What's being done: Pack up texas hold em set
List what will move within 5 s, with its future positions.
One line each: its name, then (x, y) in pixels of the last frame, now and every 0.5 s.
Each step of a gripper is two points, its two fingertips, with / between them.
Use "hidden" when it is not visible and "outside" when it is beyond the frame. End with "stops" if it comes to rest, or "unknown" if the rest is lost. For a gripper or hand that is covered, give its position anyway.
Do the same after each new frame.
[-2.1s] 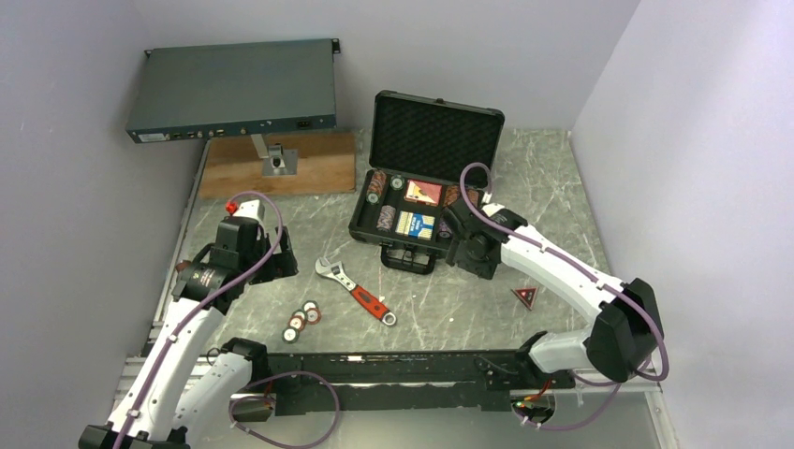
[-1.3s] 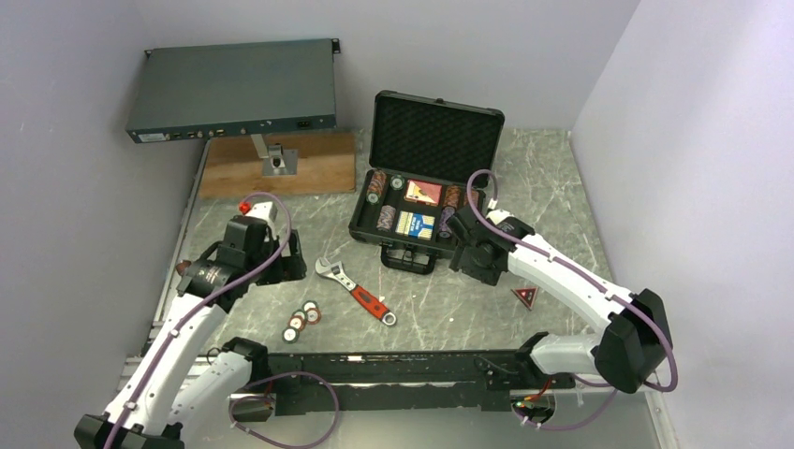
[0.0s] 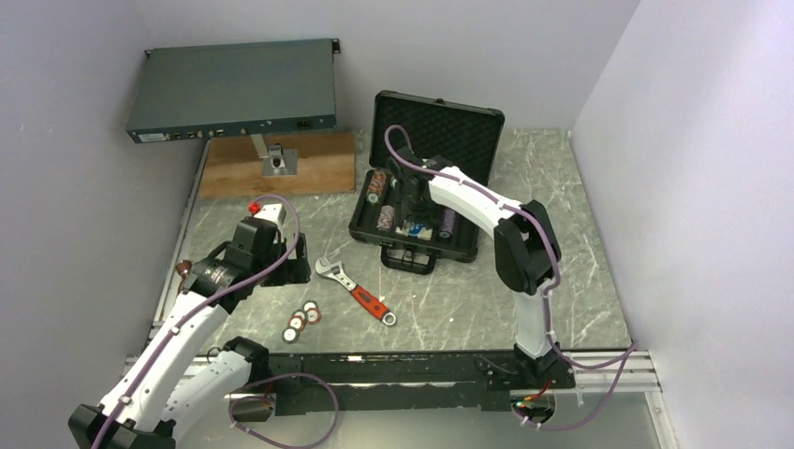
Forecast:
red poker chip: (313, 315) (313, 315) (313, 315) (313, 315) (313, 315) (313, 315) (313, 315) hidden (301, 290) stops
green poker chip: (310, 306) (310, 306) (310, 306) (310, 306) (310, 306) (310, 306) (310, 306) hidden (305, 283) stops
robot's left gripper: (273, 272)/(309, 269) (269, 272)/(306, 268) (266, 273)/(303, 268) (265, 273)/(303, 268) (265, 272)/(302, 268) (278, 277)/(300, 274) (306, 314)/(312, 313) (306, 328)/(314, 327) (289, 296)/(314, 291) (285, 274)/(316, 268) (289, 295)/(319, 287)
robot's right gripper: (405, 227)/(425, 227) (406, 203)/(425, 205) (414, 194)/(433, 196) (413, 193)/(436, 196) (415, 185)/(444, 188) (440, 213)/(469, 218) (454, 235)/(484, 241) (461, 242)/(492, 247) (467, 246)/(499, 249) (470, 245)/(502, 248) (474, 246)/(507, 253)

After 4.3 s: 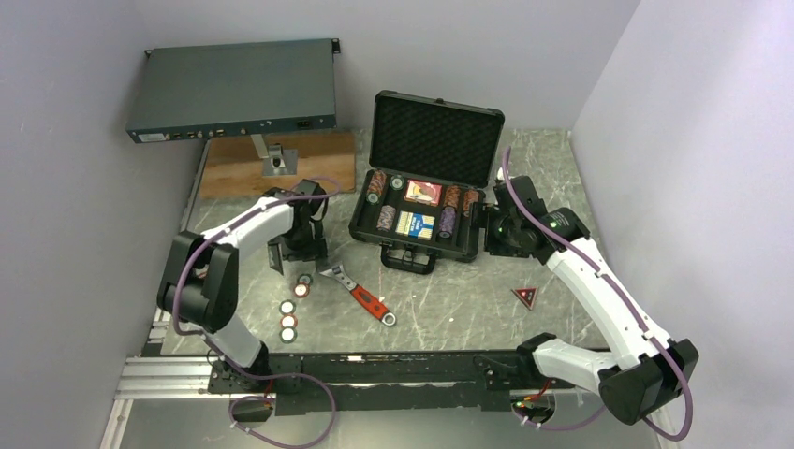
red poker chip: (301, 290) (301, 290) (301, 290) (303, 290) (305, 290) (305, 290) (306, 291) (301, 304) (306, 275) (324, 239) (351, 205)
robot's left gripper: (284, 273)/(316, 268) (286, 296)/(318, 289) (289, 297)/(315, 290) (289, 293)/(310, 287) (298, 289)/(318, 285) (298, 289)/(316, 285) (301, 289)/(312, 286) (295, 301)/(308, 298) (301, 271)/(313, 268) (320, 231)/(333, 231) (349, 194)/(360, 196)

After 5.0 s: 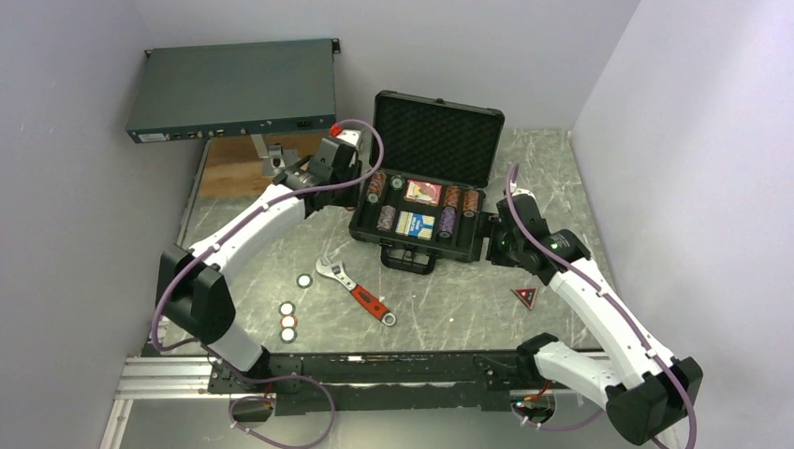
robot's left gripper: (346, 196)/(358, 197) (371, 185)/(371, 185) (359, 189)/(369, 192) (354, 205)/(354, 205) (355, 205)/(355, 205) (350, 213)/(354, 214) (297, 270)/(330, 265) (288, 288)/(313, 277) (291, 289)/(311, 281) (291, 287)/(311, 280) (295, 284)/(307, 280)

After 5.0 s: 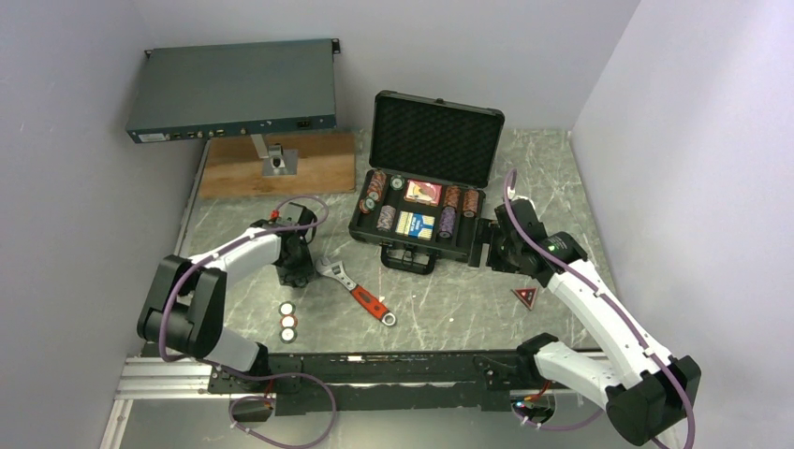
green poker chip: (301, 280) (307, 282) (311, 283) (311, 283) (311, 283) (311, 283) (310, 284) (308, 289) (306, 289) (321, 257) (342, 222)
robot's left gripper: (295, 284)/(308, 280) (293, 279)/(304, 276) (290, 269)/(313, 264) (298, 283)/(321, 282) (303, 279)/(323, 279) (303, 282)/(323, 280) (306, 283)/(320, 281) (306, 285)/(319, 283) (301, 288)/(315, 287) (310, 255)/(324, 254) (335, 220)/(348, 219)

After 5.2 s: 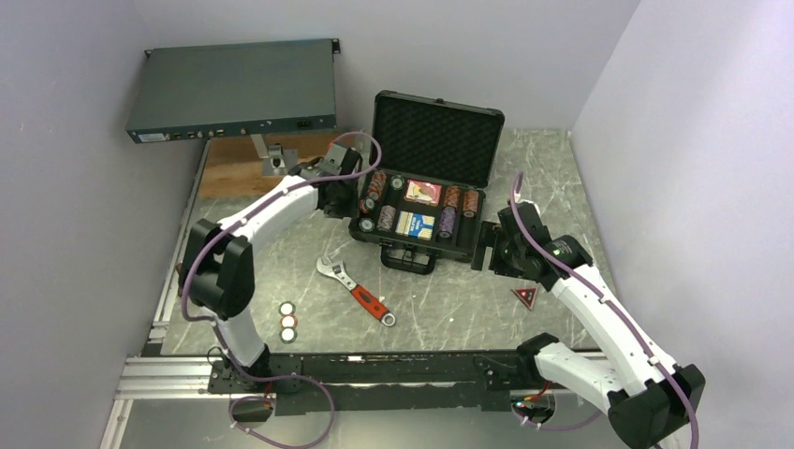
red poker chip: (288, 321) (288, 321) (288, 321) (288, 321) hidden hidden hidden hidden hidden (315, 289) (316, 289)
green poker chip: (288, 334) (288, 334) (288, 334) (288, 334) (288, 334) (290, 333) (293, 332) (321, 333) (337, 334) stops
robot's left gripper: (345, 216)/(354, 216) (355, 210)/(367, 210) (317, 239)/(343, 238) (285, 299)/(310, 293) (274, 330)/(297, 317) (277, 338)/(295, 325) (284, 333)/(295, 324) (295, 321)/(305, 315) (322, 278)/(334, 272) (304, 287)/(328, 281) (303, 292)/(323, 289)
robot's right gripper: (474, 263)/(508, 269) (476, 263)/(510, 269) (473, 261)/(507, 268) (462, 260)/(494, 266) (454, 258)/(484, 267) stops

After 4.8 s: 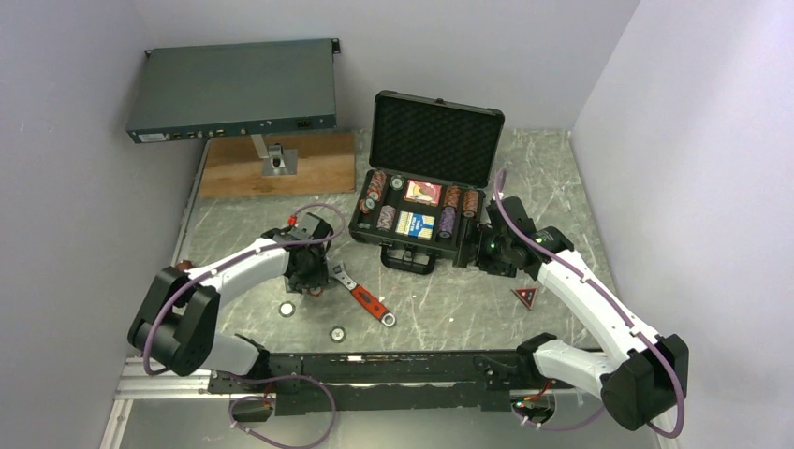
red poker chip: (315, 289) (317, 288) (318, 288) (318, 288) (318, 288) (291, 291) (251, 296) stops
robot's left gripper: (303, 291)/(322, 287) (304, 289)/(326, 286) (304, 287)/(328, 285) (310, 287)/(329, 286) (314, 287)/(328, 287) (311, 290)/(324, 289) (303, 284)/(322, 282) (273, 305)/(297, 293) (276, 317)/(299, 305) (280, 313)/(296, 304) (281, 312)/(295, 305)

